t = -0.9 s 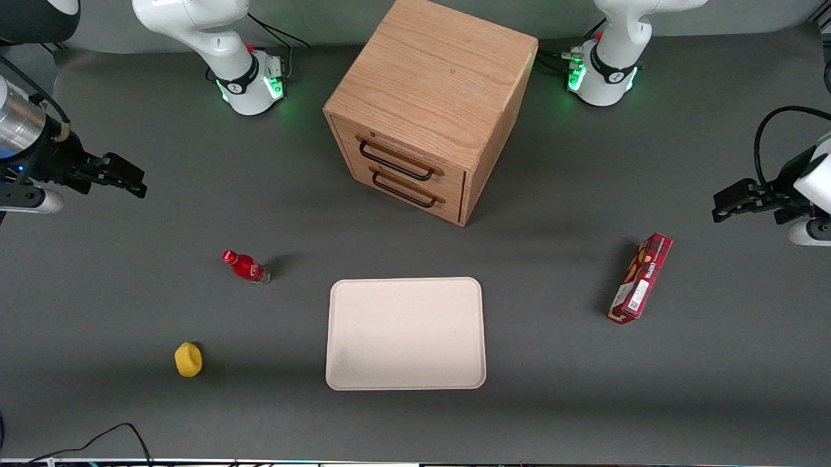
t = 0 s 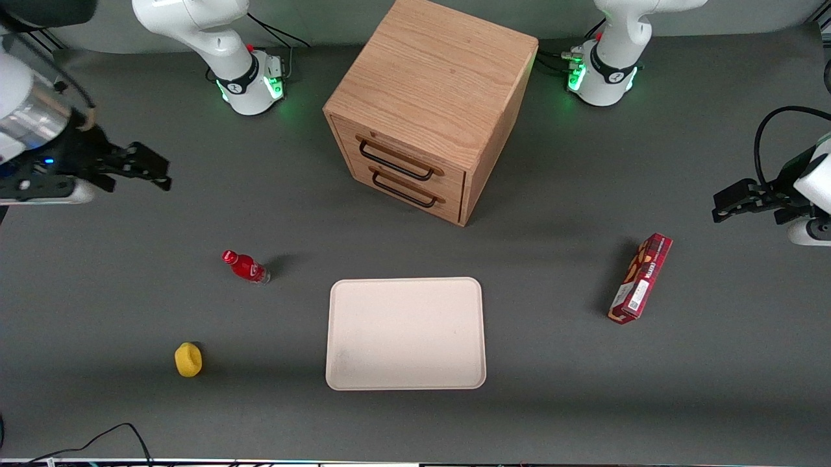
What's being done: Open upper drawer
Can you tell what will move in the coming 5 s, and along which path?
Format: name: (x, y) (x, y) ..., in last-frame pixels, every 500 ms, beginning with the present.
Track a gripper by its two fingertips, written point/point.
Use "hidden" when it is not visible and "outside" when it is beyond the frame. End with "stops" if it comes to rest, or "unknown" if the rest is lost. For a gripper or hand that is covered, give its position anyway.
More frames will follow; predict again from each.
wooden upper drawer with black handle: (423, 115) (423, 115) (423, 115) (423, 115) (423, 115) (423, 115) (408, 143) (392, 171) (379, 194) stops
left gripper: (169, 187)/(169, 166) (271, 157)/(270, 136) (343, 150)/(328, 138) (384, 152)/(367, 146) (393, 155)/(379, 150) (400, 159)/(388, 154) (380, 192)/(368, 186) (359, 225)/(348, 219) (334, 250)/(323, 243) (287, 244)/(277, 233) (239, 238)/(232, 222)

